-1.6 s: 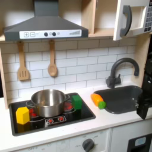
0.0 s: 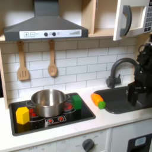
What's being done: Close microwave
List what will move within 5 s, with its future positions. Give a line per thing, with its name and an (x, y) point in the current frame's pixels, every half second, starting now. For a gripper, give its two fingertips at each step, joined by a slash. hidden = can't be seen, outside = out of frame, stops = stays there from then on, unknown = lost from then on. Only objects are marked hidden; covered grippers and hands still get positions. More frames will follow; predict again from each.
white microwave door: (136, 18) (136, 18) (136, 18) (136, 18) (136, 18) (136, 18) (135, 17) (133, 17) (130, 16) (128, 16) (127, 15)
gripper: (131, 104)/(145, 102) (131, 96)/(145, 95) (128, 90)/(142, 89) (127, 86)/(141, 85) (126, 82)/(140, 81) (124, 76)/(138, 75) (122, 73)/(135, 71) (118, 69)/(131, 68) (112, 65)/(124, 63) (107, 61)/(119, 60) (104, 60)/(116, 58)

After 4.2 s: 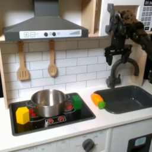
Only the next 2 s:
white microwave door: (129, 16) (127, 16) (126, 15) stops
gripper: (110, 63)/(122, 61) (106, 61)/(117, 59) (104, 60)/(115, 58) (102, 59)/(113, 57) (102, 59)/(113, 57)

